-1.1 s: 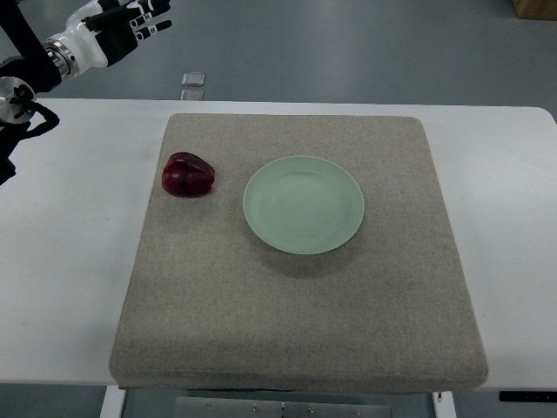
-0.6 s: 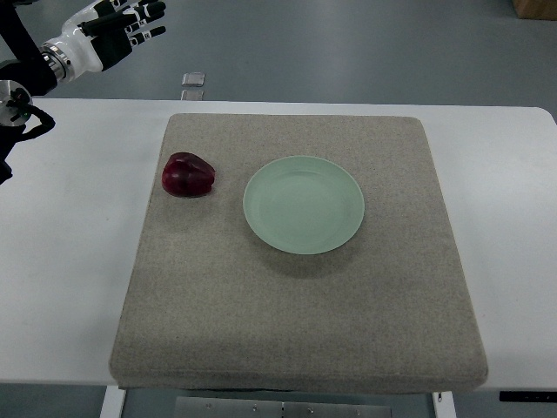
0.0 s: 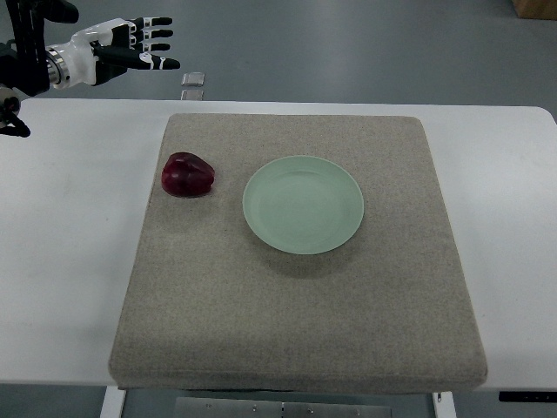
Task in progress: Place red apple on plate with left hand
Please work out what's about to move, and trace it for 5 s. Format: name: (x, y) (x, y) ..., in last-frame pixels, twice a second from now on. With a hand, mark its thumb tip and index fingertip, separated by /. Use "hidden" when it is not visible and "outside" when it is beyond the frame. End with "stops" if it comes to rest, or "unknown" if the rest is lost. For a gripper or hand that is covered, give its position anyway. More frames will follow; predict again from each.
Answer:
dark red apple: (188, 175) (188, 175) (188, 175) (188, 175) (188, 175) (189, 173) (208, 153) (248, 165) (290, 196) (293, 204) (293, 205)
black and white robot hand: (178, 64)/(171, 21) (166, 129)/(189, 70) (166, 172)/(206, 114) (171, 190)/(213, 135) (176, 203)/(218, 151) (180, 201)/(217, 165) (201, 182)/(237, 145) (240, 194)/(277, 158) (280, 222)/(319, 190) (283, 230)/(322, 199) (279, 227)/(333, 180)

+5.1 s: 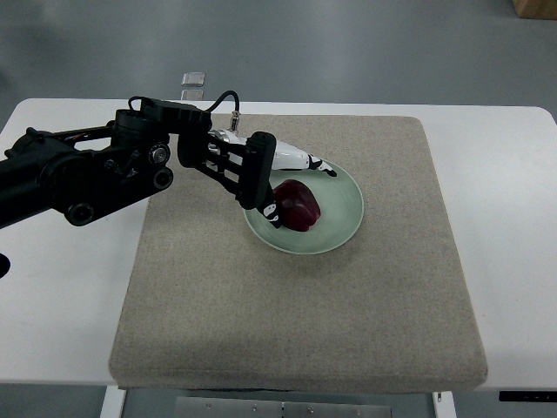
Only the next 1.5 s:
black and white robot hand: (278, 226)/(336, 175) (280, 141)/(318, 67) (246, 84)/(259, 39) (211, 28)/(201, 11)

